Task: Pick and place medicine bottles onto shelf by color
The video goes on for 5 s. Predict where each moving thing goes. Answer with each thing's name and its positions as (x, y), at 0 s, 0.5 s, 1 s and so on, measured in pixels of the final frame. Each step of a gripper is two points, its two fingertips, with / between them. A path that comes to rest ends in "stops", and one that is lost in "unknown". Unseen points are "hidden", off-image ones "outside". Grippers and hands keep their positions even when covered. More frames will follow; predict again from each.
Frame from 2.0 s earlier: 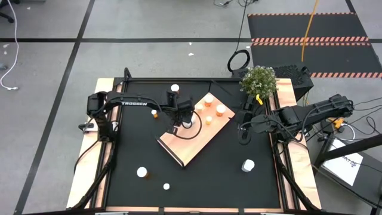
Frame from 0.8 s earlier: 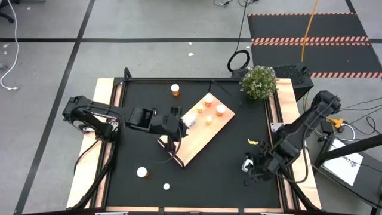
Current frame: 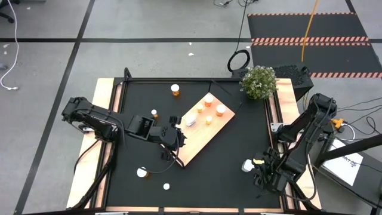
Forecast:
white medicine bottle: (248, 165) (248, 165) (246, 164) (235, 159) (217, 144) (203, 132) (200, 128) hidden hidden (200, 127) (200, 127)
left gripper: (180, 131)/(173, 153) (180, 129)/(173, 151) (180, 128)/(174, 150) (177, 125)/(171, 147) (169, 121)/(166, 143) (159, 113)/(160, 136) (153, 109)/(156, 131) stops
right gripper: (249, 158)/(247, 177) (247, 159)/(247, 174) (246, 158)/(247, 171) (235, 154)/(237, 165) (217, 138)/(220, 150) (203, 126)/(206, 138) (199, 122)/(201, 134) stops

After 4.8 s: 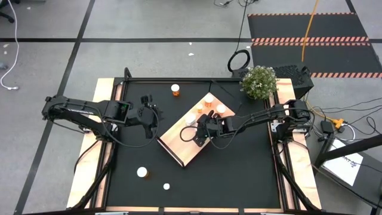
left gripper: (154, 109)/(157, 131) (154, 109)/(157, 131) (154, 109)/(157, 131) (154, 109)/(157, 131) (154, 109)/(157, 131) (154, 109)/(157, 131) (154, 110)/(157, 132) (152, 116)/(156, 137) (150, 121)/(155, 141) (150, 115)/(157, 135) (150, 109)/(158, 128)
right gripper: (200, 122)/(201, 133) (200, 122)/(201, 133) (200, 122)/(201, 133) (200, 122)/(200, 133) (201, 120)/(200, 135) (202, 119)/(199, 135) (206, 117)/(201, 134) (214, 117)/(209, 132) (226, 110)/(221, 125) (229, 108)/(223, 122) (232, 106)/(225, 119)

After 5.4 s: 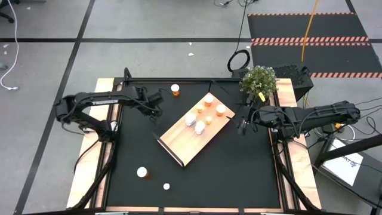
left gripper: (150, 105)/(159, 122) (151, 105)/(160, 122) (151, 105)/(160, 121) (151, 106)/(160, 120) (153, 109)/(158, 118) (157, 110)/(160, 117) (163, 111)/(166, 118) (175, 119)/(177, 126) (180, 123)/(181, 130) stops

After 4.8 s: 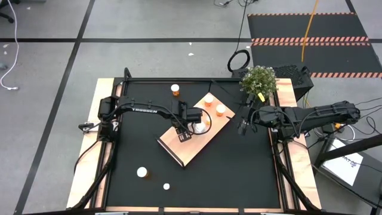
left gripper: (181, 124)/(182, 131) (181, 124)/(182, 132) (177, 130)/(175, 143) (174, 137)/(168, 153) (168, 147)/(157, 166) (164, 165)/(149, 182) (169, 174)/(153, 189) (172, 177)/(157, 192) (173, 178)/(158, 193) (172, 179)/(159, 192) (171, 181)/(162, 191)
right gripper: (234, 104)/(227, 117) (234, 104)/(227, 117) (234, 104)/(226, 118) (233, 105)/(226, 118) (232, 105)/(226, 119) (229, 109)/(229, 125) (228, 113)/(231, 130) (227, 116)/(232, 134) stops

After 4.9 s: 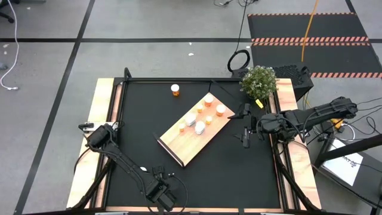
left gripper: (172, 180)/(161, 191) (169, 183)/(164, 189) (170, 182)/(165, 188) (171, 181)/(166, 186) (175, 174)/(171, 180) (182, 154)/(179, 160) (186, 135)/(185, 142) (189, 131)/(188, 138) stops

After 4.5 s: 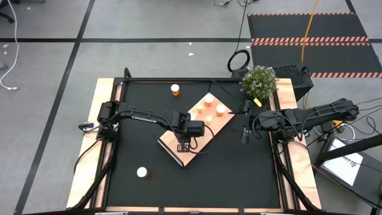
left gripper: (189, 132)/(188, 139) (189, 132)/(188, 139) (189, 132)/(188, 139) (189, 131)/(188, 140) (190, 129)/(188, 141) (192, 125)/(190, 139) (190, 103)/(192, 116) (176, 82)/(183, 95) (172, 79)/(181, 92) (171, 80)/(180, 93) (170, 81)/(180, 94)
right gripper: (227, 113)/(232, 131) (227, 113)/(232, 131) (227, 113)/(232, 131) (227, 113)/(232, 131) (227, 113)/(232, 131) (227, 113)/(232, 131) (228, 111)/(231, 128) (227, 112)/(229, 117) (225, 110)/(227, 112) (224, 107)/(225, 109) (221, 105)/(222, 106)

